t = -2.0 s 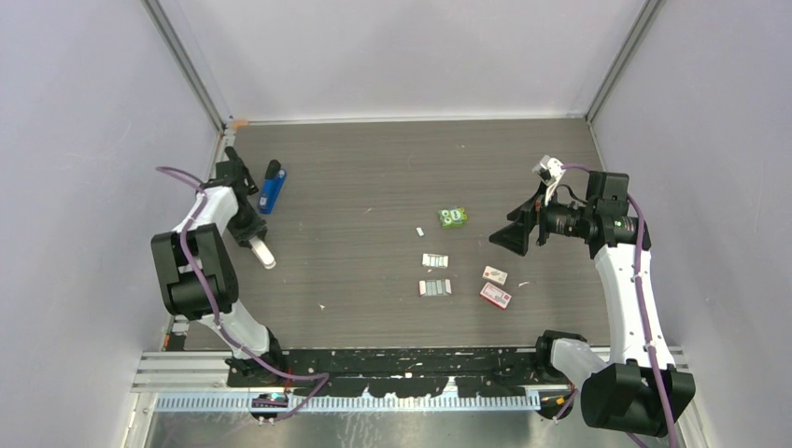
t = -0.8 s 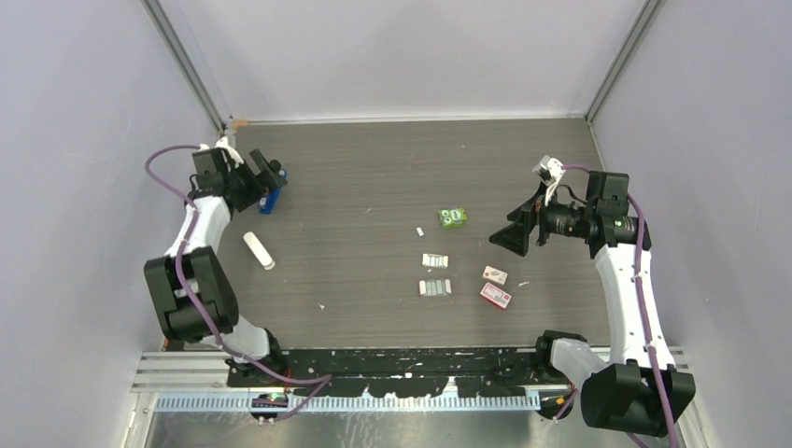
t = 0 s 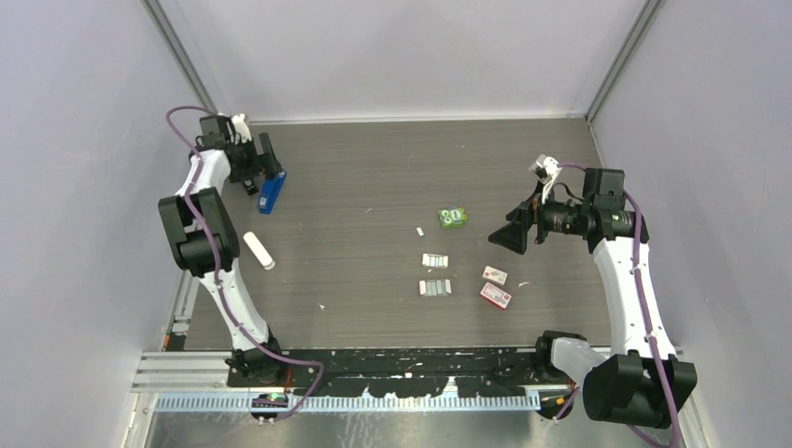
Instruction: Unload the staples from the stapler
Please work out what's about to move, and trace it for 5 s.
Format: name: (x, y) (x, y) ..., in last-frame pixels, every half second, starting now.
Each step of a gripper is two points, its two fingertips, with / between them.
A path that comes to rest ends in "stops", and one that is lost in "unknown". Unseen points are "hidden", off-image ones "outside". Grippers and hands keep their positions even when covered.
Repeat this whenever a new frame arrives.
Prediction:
robot's left gripper: (255, 177)/(281, 169) (258, 181)/(283, 175) (261, 180)/(286, 176) (261, 149)/(289, 135) (364, 237)/(388, 236) (399, 236)/(423, 231) (412, 235)/(430, 230) (415, 232)/(427, 229) (414, 231)/(422, 229) (416, 229)/(420, 228) (403, 236)/(407, 236)

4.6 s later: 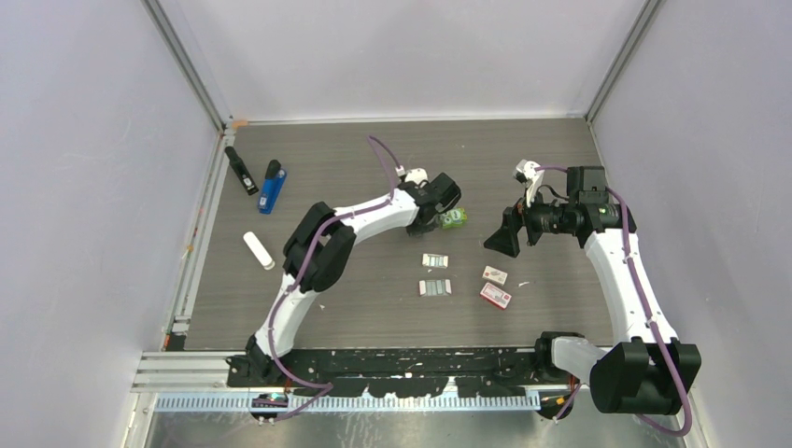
robot's left gripper: (416, 229)/(419, 229) (402, 236)/(406, 236) (407, 249)/(411, 250) (422, 254)/(426, 255) (435, 255)/(439, 255) (435, 256)/(439, 256) (434, 255)/(438, 256) (441, 255)/(445, 255) (438, 255)/(442, 255) stops

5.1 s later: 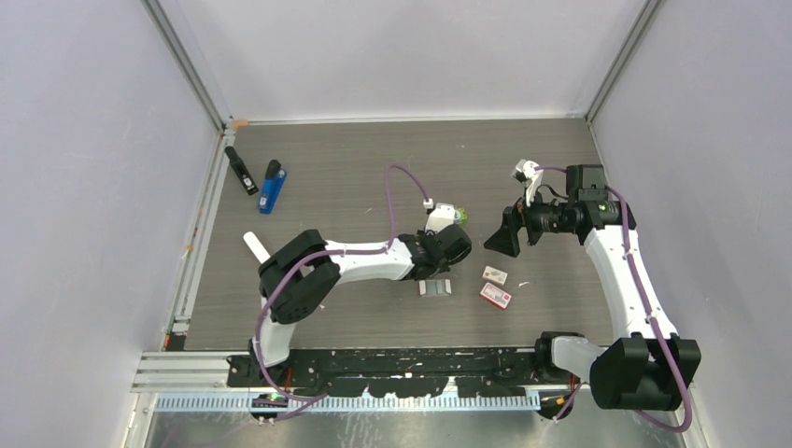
robot's left gripper: (434, 257)/(438, 257) (433, 257)/(439, 258) (434, 256)/(441, 257) (426, 254)/(440, 258) (404, 264)/(431, 276) (391, 266)/(418, 272) (400, 263)/(423, 263) stops
robot's right gripper: (485, 245)/(502, 224) (485, 245)/(502, 224) (485, 245)/(502, 224) (485, 245)/(502, 224) (485, 245)/(502, 224) (486, 246)/(503, 225) (484, 259)/(501, 235) (486, 272)/(502, 246) (491, 272)/(503, 249) (492, 278)/(500, 260) (494, 281)/(501, 265)

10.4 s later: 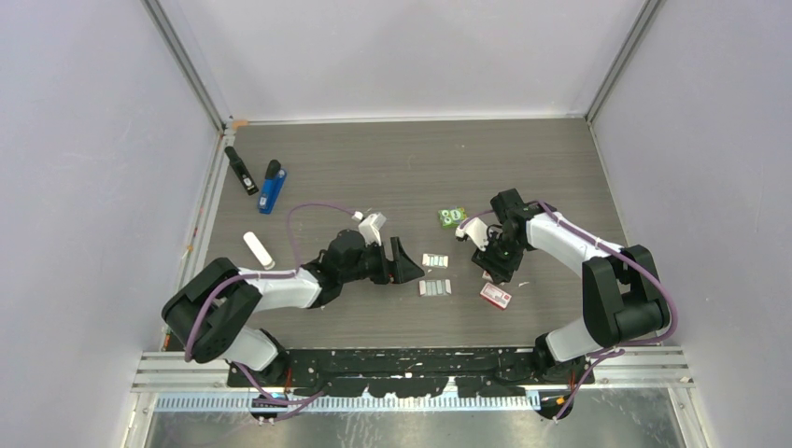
small white staple box sleeve: (495, 275) (495, 275) (495, 275) (494, 275) (493, 275) (491, 275) (479, 272) (466, 269) (458, 268) stops
robot's left gripper: (403, 271)/(422, 271) (399, 264)/(418, 264) (396, 265)/(415, 265) (401, 266)/(419, 263) (410, 265)/(427, 261) (419, 261)/(430, 257) stops
robot's right gripper: (496, 282)/(502, 268) (496, 281)/(502, 268) (495, 281)/(501, 267) (494, 278)/(499, 265) (491, 280)/(497, 267) (490, 279)/(493, 268) (477, 274)/(480, 264) (463, 272)/(465, 261) (454, 269)/(456, 259) (455, 266)/(457, 255) (456, 267)/(459, 252)

